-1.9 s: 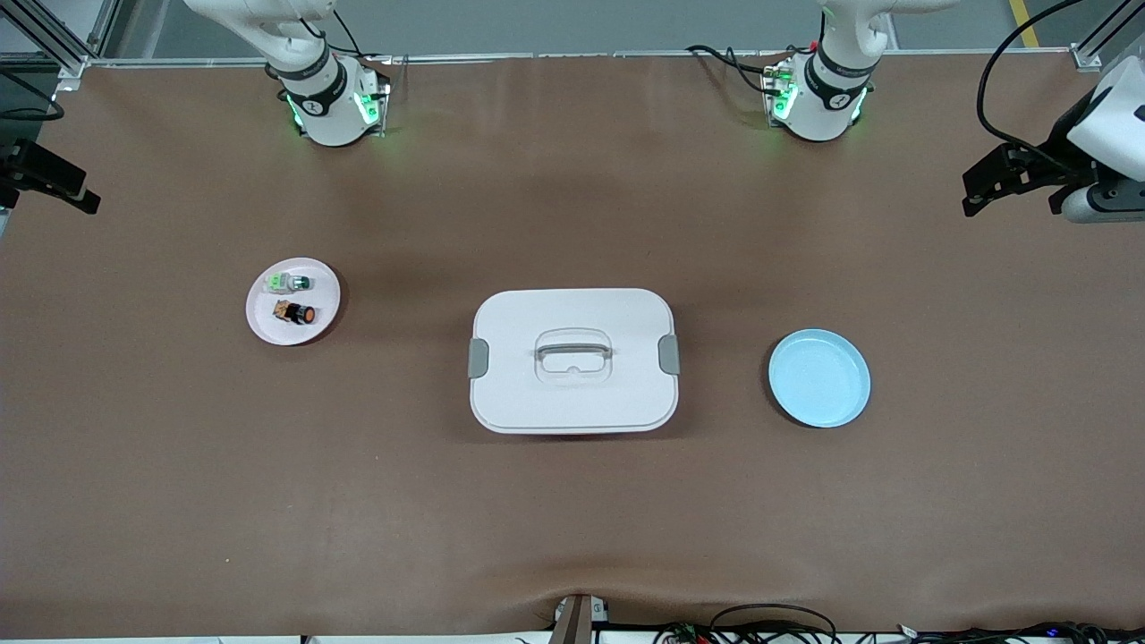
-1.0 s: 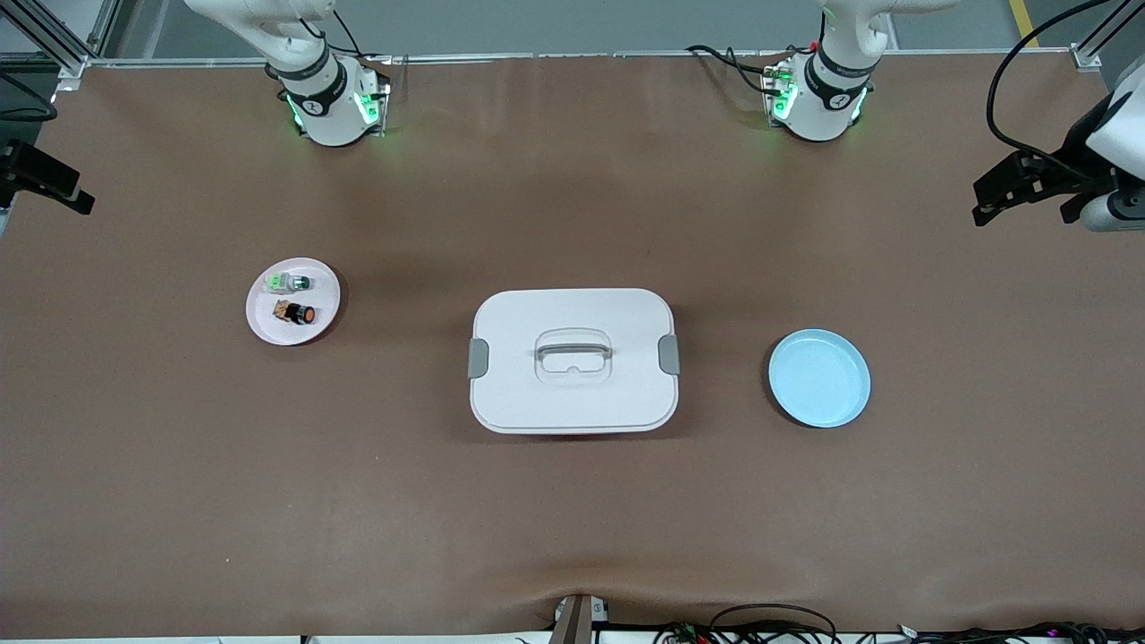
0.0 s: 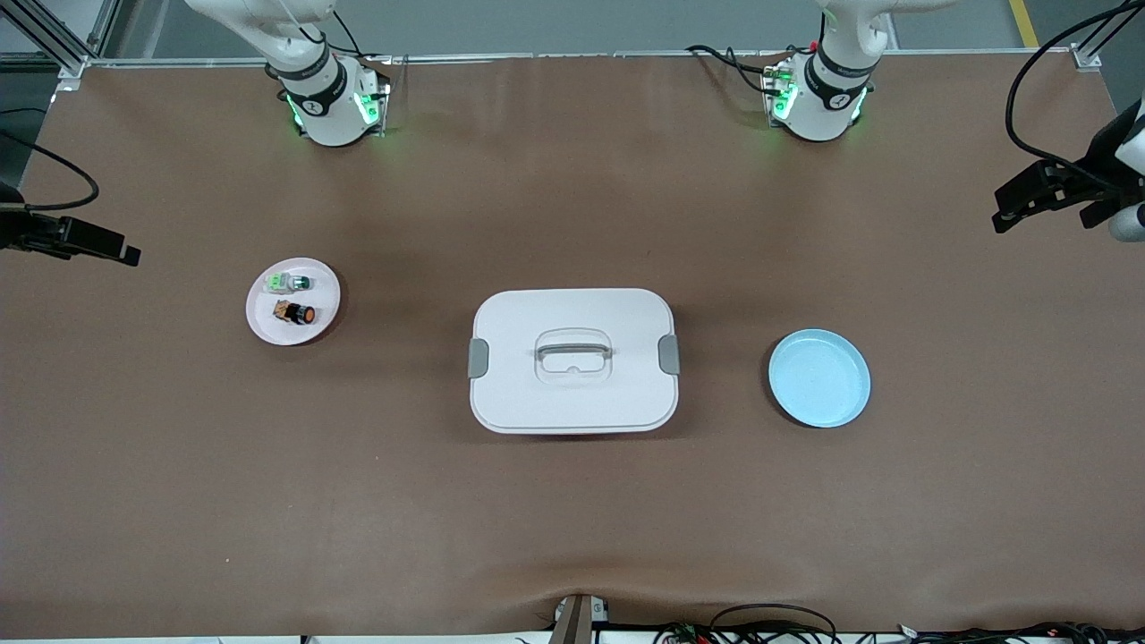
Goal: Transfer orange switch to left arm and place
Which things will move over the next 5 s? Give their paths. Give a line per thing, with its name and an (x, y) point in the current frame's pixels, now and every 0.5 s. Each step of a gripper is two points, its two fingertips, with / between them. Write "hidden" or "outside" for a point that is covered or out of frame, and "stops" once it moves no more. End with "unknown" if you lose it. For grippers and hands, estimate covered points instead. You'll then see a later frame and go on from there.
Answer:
orange and black switch: (295, 313) (295, 313) (295, 313) (295, 313) (295, 313) (295, 313) (295, 313) (295, 313) (298, 310) (305, 301) (361, 295)
robot's left gripper: (1000, 226)/(1079, 222) (992, 232)/(1072, 229) (998, 231)/(1078, 227) (997, 239)/(1077, 235) (984, 254)/(1063, 252) (978, 271)/(1055, 268) stops
robot's right gripper: (75, 253)/(137, 259) (146, 281)/(198, 289) (203, 286)/(250, 293) (234, 300)/(278, 307) (252, 321)/(295, 327) (261, 320)/(302, 327) (269, 315)/(310, 321) (277, 316)/(313, 321) (281, 313)/(312, 317) (282, 298)/(313, 308) (342, 285)/(370, 305)

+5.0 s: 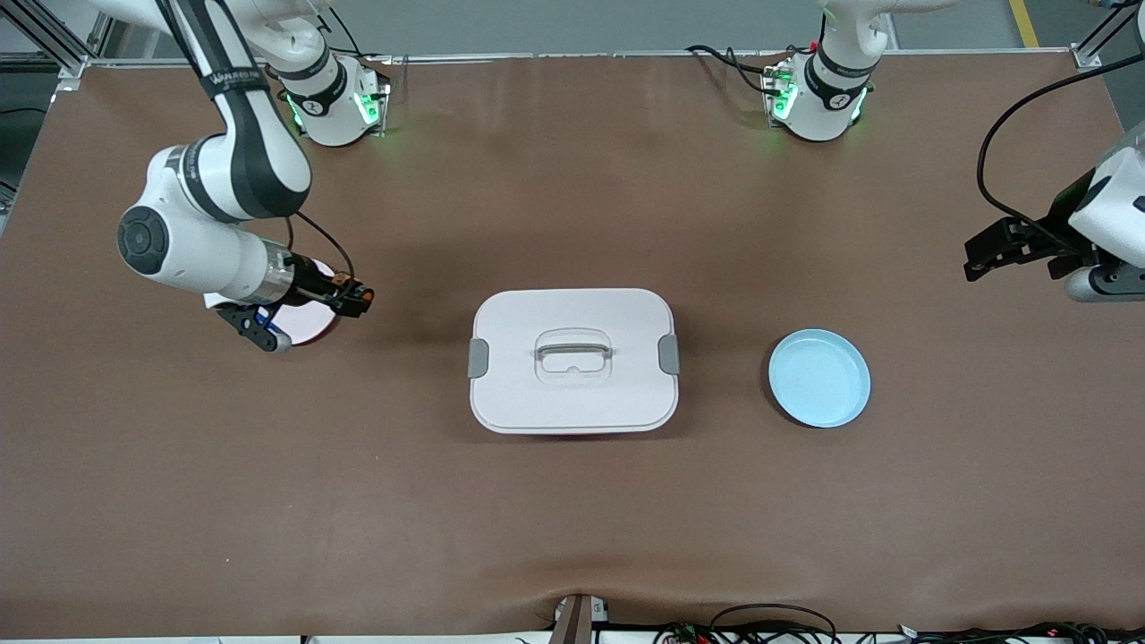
orange and black switch: (356, 295) (432, 288) (520, 284) (621, 278) (686, 269) (702, 263) (703, 263) (703, 263) (704, 263) (706, 266) (709, 273)
robot's left gripper: (971, 274)/(1048, 272) (969, 274)/(1045, 273) (964, 278)/(1040, 277) (964, 279)/(1040, 279) (964, 279)/(1040, 279) (964, 279)/(1040, 279) (964, 280)/(1040, 279) (900, 268)/(965, 276) (796, 256)/(850, 271) (716, 247)/(766, 267) (682, 254)/(724, 270)
robot's right gripper: (338, 286)/(366, 305) (417, 275)/(439, 305) (516, 276)/(529, 316) (619, 269)/(625, 314) (689, 257)/(692, 302) (699, 251)/(701, 297) stops

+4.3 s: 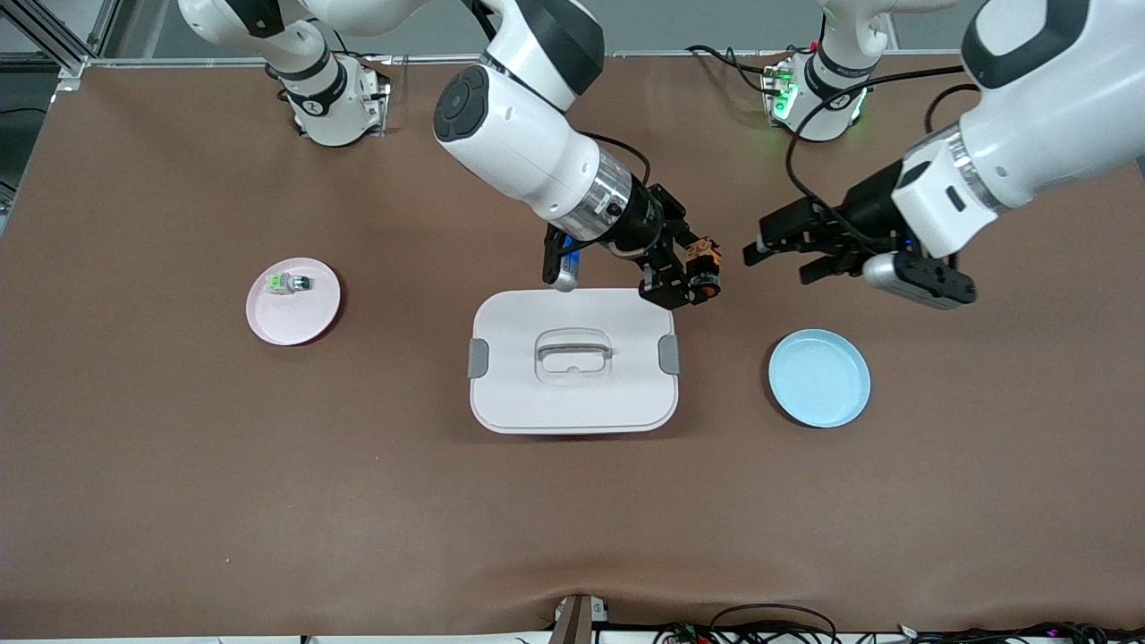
orange and black switch: (705, 263) (708, 270) (711, 276) (716, 283) (824, 321) (892, 348) (897, 368) (865, 373) (834, 369) (820, 371) (818, 372)
robot's left gripper: (747, 257)/(798, 274) (698, 251)/(745, 270) (686, 259)/(708, 268) (698, 267)/(718, 274) (799, 306)/(820, 311) (893, 337)/(914, 346) (897, 358)/(912, 374) (866, 356)/(873, 374) (843, 364)/(844, 382) (822, 365)/(821, 382) (829, 361)/(832, 398)
robot's right gripper: (700, 253)/(703, 299) (702, 251)/(705, 298) (703, 252)/(705, 298) (704, 248)/(705, 307) (674, 250)/(698, 301) (541, 260)/(602, 278) (366, 301)/(437, 288) (229, 305)/(303, 293) (110, 295)/(183, 298) (107, 289)/(177, 293) (94, 285)/(165, 292)

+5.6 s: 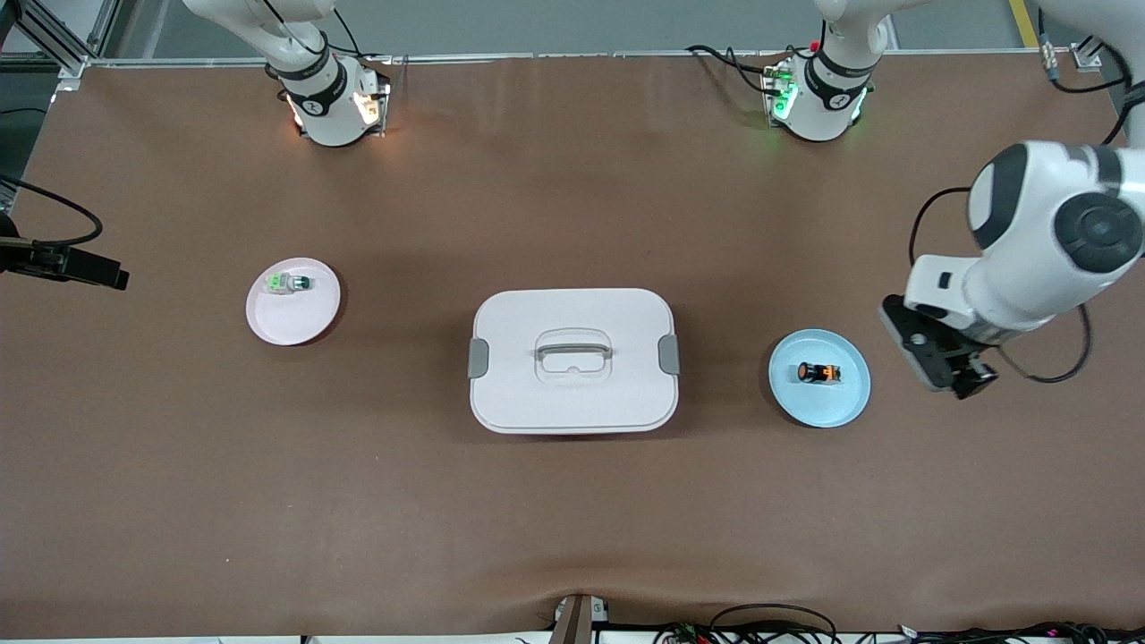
robot's left gripper: (901, 331)/(935, 383) (939, 313)/(1004, 353) (912, 301)/(985, 319) (893, 281)/(964, 287) (983, 260)/(1059, 256) (971, 273)/(1043, 272) (974, 274)/(1047, 273) (987, 252)/(1065, 249) (984, 216)/(1061, 212) (984, 194)/(1061, 189) (976, 194)/(1051, 191)
robot's right gripper: (47, 269)/(123, 280) (28, 259)/(106, 272) (25, 258)/(104, 270) (41, 235)/(117, 246) (47, 237)/(120, 248) (45, 233)/(113, 244) (55, 228)/(124, 238) (55, 227)/(125, 237) stops

